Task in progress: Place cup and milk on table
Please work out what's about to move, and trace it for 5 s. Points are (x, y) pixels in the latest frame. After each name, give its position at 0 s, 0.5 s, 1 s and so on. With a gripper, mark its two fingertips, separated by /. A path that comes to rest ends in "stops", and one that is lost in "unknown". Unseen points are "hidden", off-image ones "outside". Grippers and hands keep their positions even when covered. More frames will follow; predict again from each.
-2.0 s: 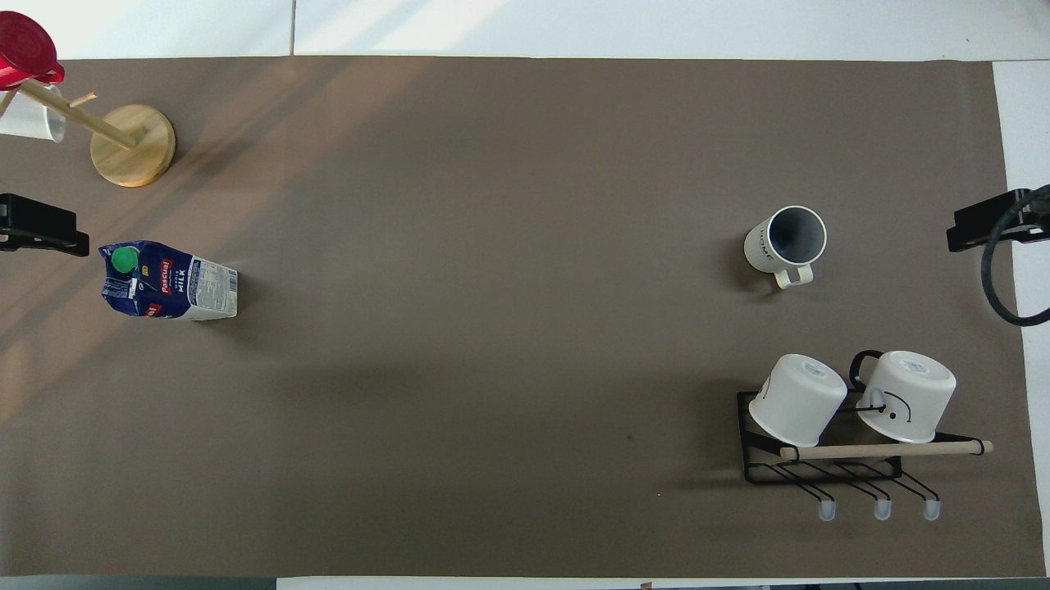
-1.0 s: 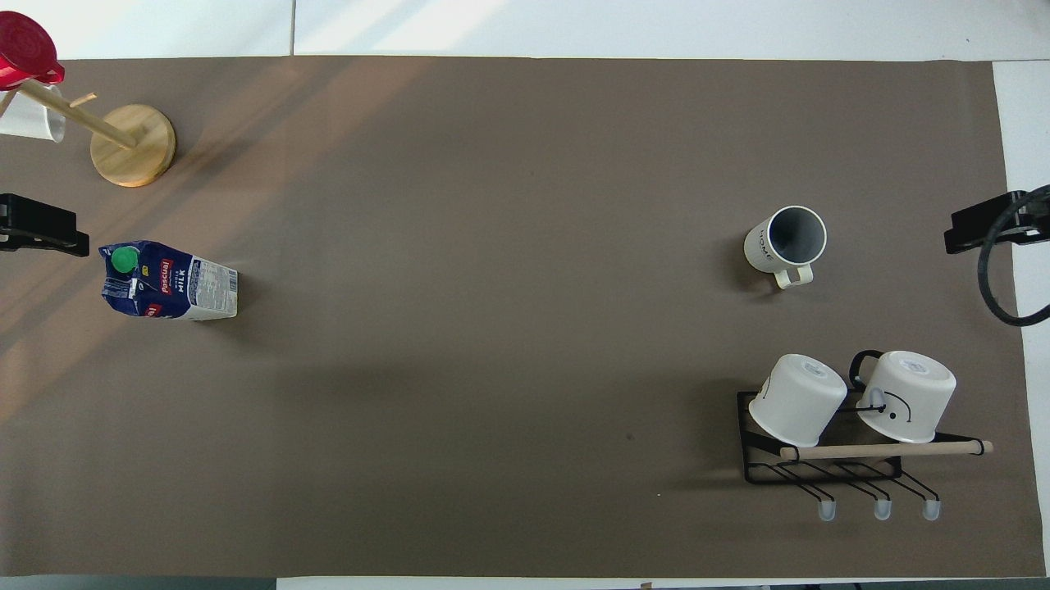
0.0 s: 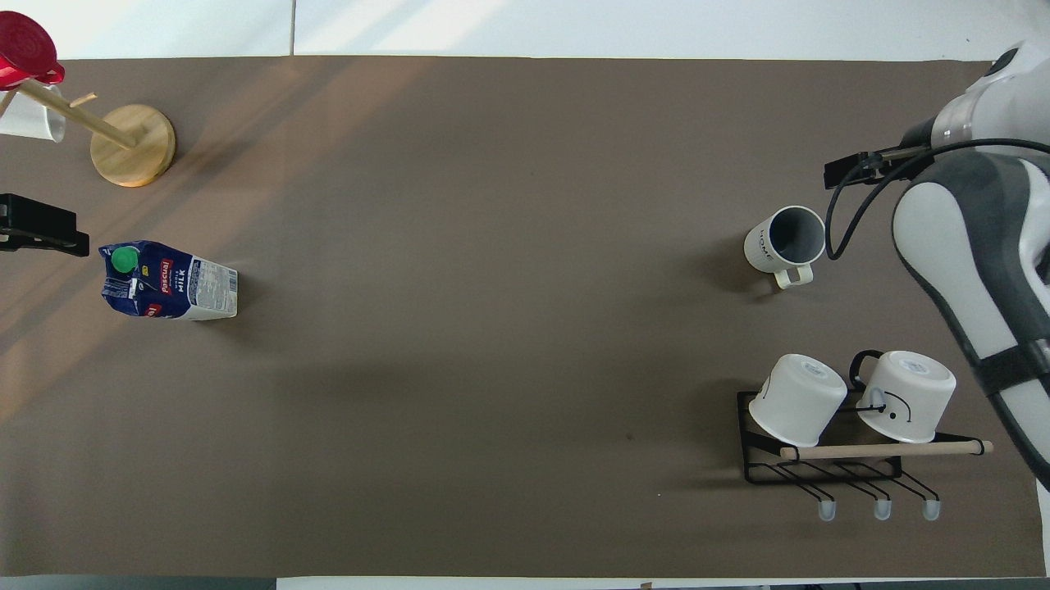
white mug with dark interior: (786, 244) (786, 244) (784, 238) (748, 225) (662, 222) (578, 237) (552, 257) (555, 264) stops
blue milk carton with green cap: (169, 282) (169, 282) (169, 282) (169, 282) (169, 282) (169, 282) (169, 282) (169, 280) (180, 259) (275, 247) (398, 256)
robot's left gripper: (76, 244)/outside (76, 244)/outside (77, 245)/outside (85, 250)/outside (112, 241)/(30, 254) (140, 250)/(67, 264) (159, 255)/(89, 268) (153, 260)/(113, 267) (136, 234)/(105, 239) (270, 225)/(238, 230) (403, 238)/(372, 243)
robot's right gripper: (901, 171)/(831, 180) (855, 205)/(795, 217) (826, 212)/(792, 220) (812, 209)/(809, 210) (723, 190)/(721, 191) (579, 220)/(576, 222) (571, 241)/(569, 243) (579, 243)/(565, 255) (630, 209)/(570, 238) (822, 178)/(742, 190) (1004, 209)/(908, 199)

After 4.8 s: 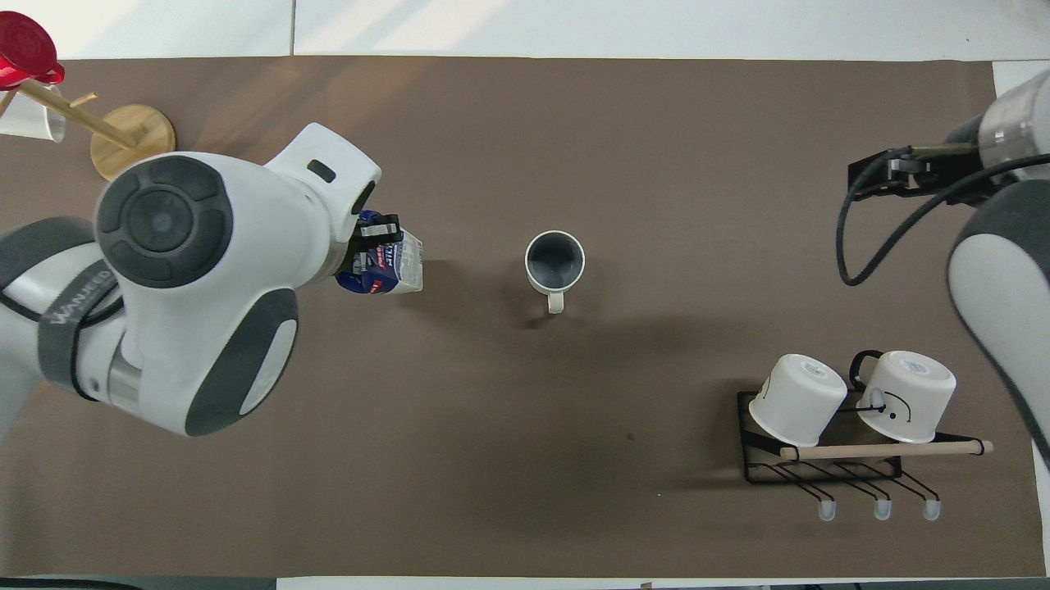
blue milk carton with green cap: (374, 256) (440, 256) (456, 260) (467, 262) stops
robot's left gripper: (375, 236)/(343, 241) (442, 234)/(412, 239) (467, 243)/(437, 248) (473, 248)/(444, 252) (476, 246)/(447, 251) (488, 235)/(422, 246) (389, 213)/(309, 230) (224, 211)/(143, 228) (77, 223)/outside (76, 237)/outside (80, 241)/outside
robot's right gripper: (952, 194)/(861, 191) (1022, 224)/(924, 206) (1016, 237)/(917, 226) (1010, 245)/(912, 237) (1012, 248)/(914, 242) (1030, 241)/(931, 241) (1028, 237)/(929, 237) (1028, 235)/(929, 235) (1028, 235)/(929, 235) (1027, 243)/(929, 242) (1021, 241)/(923, 241)

